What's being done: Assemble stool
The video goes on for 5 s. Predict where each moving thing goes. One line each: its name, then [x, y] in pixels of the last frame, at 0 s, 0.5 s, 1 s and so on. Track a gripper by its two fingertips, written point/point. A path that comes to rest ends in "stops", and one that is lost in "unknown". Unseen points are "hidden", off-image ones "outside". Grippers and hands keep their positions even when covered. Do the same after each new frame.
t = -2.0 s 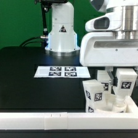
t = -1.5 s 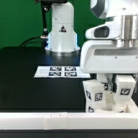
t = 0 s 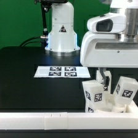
white stool leg: [124, 93] [123, 93] [121, 93] [118, 93] [120, 93] [119, 93] [117, 92] stops
gripper: [109, 85]/[137, 85] [111, 85]/[134, 87] [115, 85]/[130, 88] [113, 84]/[123, 89] [116, 83]/[118, 89] [122, 83]/[120, 89] [114, 71]/[132, 78] [110, 72]/[137, 75] [108, 73]/[137, 73] [113, 75]/[134, 70] [108, 84]/[127, 79]

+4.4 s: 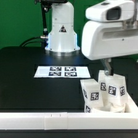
white stool leg: [116, 91] [116, 91] [116, 91] [116, 92] [117, 93] [123, 94] stops
white stool leg: [105, 86] [105, 86] [105, 86] [104, 86] [108, 86] stops
gripper: [113, 75]/[135, 70] [111, 83]/[130, 77] [111, 85]/[124, 82] [111, 84]/[125, 83] [109, 84]/[124, 85] [119, 82]/[125, 86] [117, 80]/[127, 87] [110, 78]/[136, 82] [113, 77]/outside [121, 80]/outside [125, 82]/[136, 75]

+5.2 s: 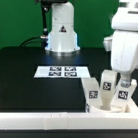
white stool leg: [123, 94] [122, 94] [123, 94] [123, 93] [122, 94] [119, 94] [117, 94] stops
white stool leg: [93, 93] [93, 93] [93, 93] [94, 94] [94, 95] [97, 97] [96, 96] stops
white stool leg: [108, 86] [108, 86] [108, 86] [106, 85] [102, 85] [102, 86] [103, 86] stops
gripper: [127, 85]/[133, 76] [127, 95]/[129, 84] [122, 93]/[124, 87] [118, 92]/[129, 89] [115, 91]/[129, 91] [114, 91]/[127, 94] [118, 90]/[122, 95] [118, 88]/[123, 97] [117, 72]/[137, 78] [112, 74]/outside [111, 78]/outside

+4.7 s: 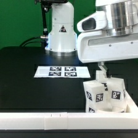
white stool leg: [117, 94] [117, 94] [117, 94] [117, 94] [117, 93] [119, 93] [121, 93] [122, 93] [123, 93] [123, 93] [122, 94]
gripper: [112, 77]/outside [114, 78]/[137, 72] [117, 80]/[131, 72] [120, 93]/[126, 84] [119, 94]/[123, 88] [115, 93]/[125, 90] [114, 92]/[128, 91] [116, 90]/[127, 93] [119, 88]/[126, 93] [125, 89]/[123, 94] [128, 87]/[123, 96]

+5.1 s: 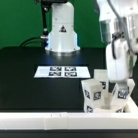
white stool leg: [122, 94] [122, 94] [122, 94] [122, 94] [122, 94] [122, 94] [122, 94] [121, 94] [120, 95] [113, 96] [108, 97]
white stool leg: [93, 94] [93, 94] [93, 94] [93, 94] [93, 94] [93, 94] [93, 94] [92, 93] [92, 89] [93, 84] [92, 85]
white stool leg: [102, 85] [102, 85] [102, 85] [102, 85] [102, 85] [102, 85] [102, 85] [104, 85] [109, 84] [118, 86] [120, 87]
gripper: [128, 85]/[125, 94] [125, 70]/[135, 75] [119, 72]/outside [117, 76]/outside [118, 79]/outside [119, 82]/[130, 76] [126, 94]/[121, 85] [122, 92]/[123, 87] [117, 91]/[127, 88] [108, 91]/[122, 91] [99, 89]/[115, 93]

